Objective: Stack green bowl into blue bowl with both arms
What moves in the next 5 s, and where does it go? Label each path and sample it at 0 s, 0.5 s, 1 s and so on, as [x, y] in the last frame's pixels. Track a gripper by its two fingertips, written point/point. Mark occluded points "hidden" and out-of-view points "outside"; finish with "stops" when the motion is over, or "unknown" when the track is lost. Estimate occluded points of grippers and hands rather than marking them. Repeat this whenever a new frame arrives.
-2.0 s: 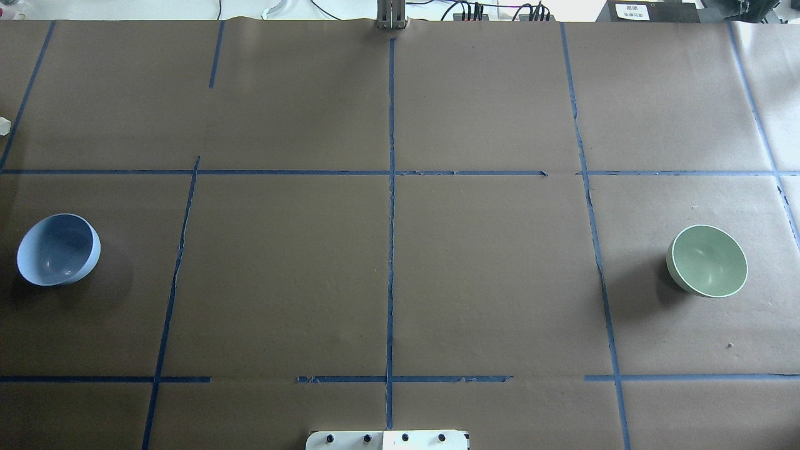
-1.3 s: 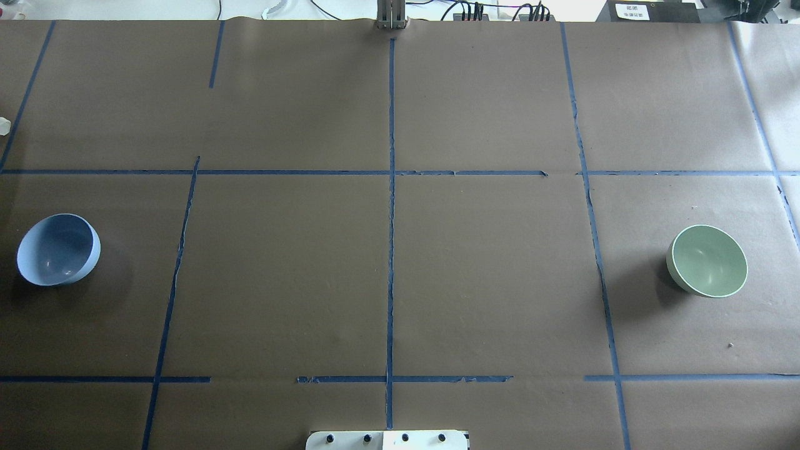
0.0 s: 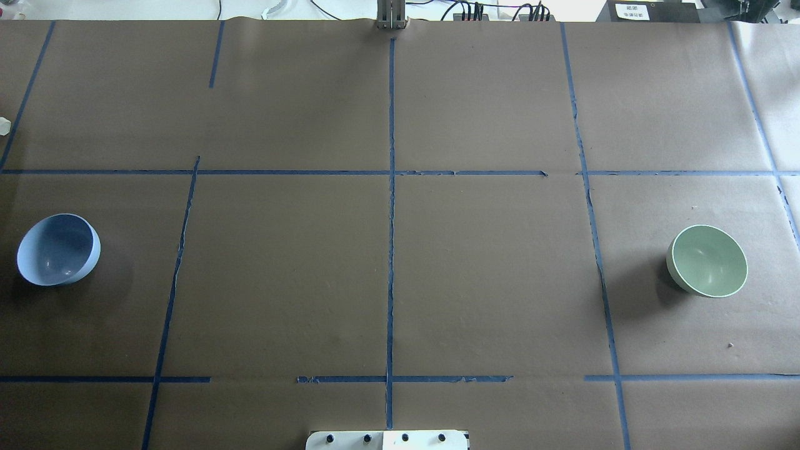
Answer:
blue bowl: [59, 250] [59, 250] [60, 250] [166, 231] [364, 238] [404, 252] [400, 256] stops
robot's left gripper: outside outside/[13, 257] [18, 261]/[48, 262] [134, 231]/[136, 231] [331, 251]/[333, 250] [372, 265]/[374, 264] [363, 268]/[365, 267] [349, 269]/[363, 265] [333, 262]/[370, 252] stops
robot's right gripper: outside outside outside outside outside outside outside outside [787, 232]/outside [731, 245]/[768, 242] [703, 261]/[737, 259]

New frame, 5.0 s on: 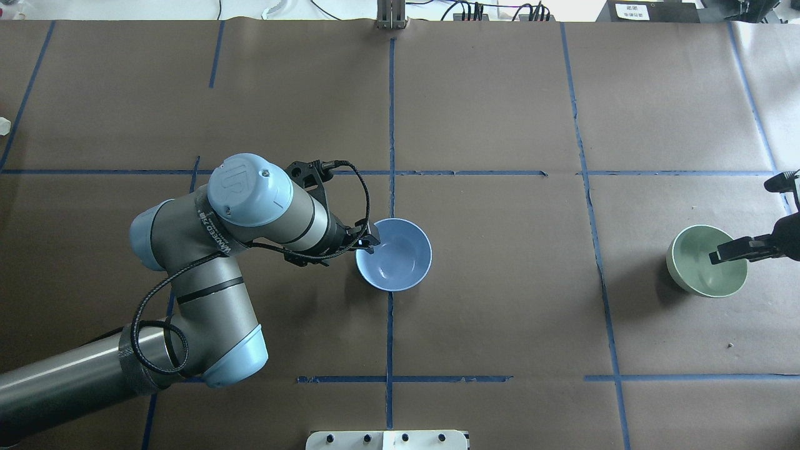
green bowl: [706, 261] [681, 255] [565, 215] [501, 226] [437, 236] [386, 246] [394, 251] stops
robot's left gripper: [327, 260]/[367, 249] [326, 247]/[368, 235] [294, 208]/[342, 189] [277, 189]/[324, 168] [275, 190]/[323, 168] [275, 190]/[322, 168] [267, 195]/[314, 174] [212, 199]/[260, 193] [60, 162]/[112, 169] outside outside
robot's right gripper: [705, 259]/[739, 257] [695, 260]/[702, 259] [567, 223]/[569, 224] [440, 220]/[442, 221] [409, 236]/[412, 237] [401, 250]/[420, 257] [450, 208]/[492, 230] [611, 164]/[652, 179] [771, 149]/outside outside outside

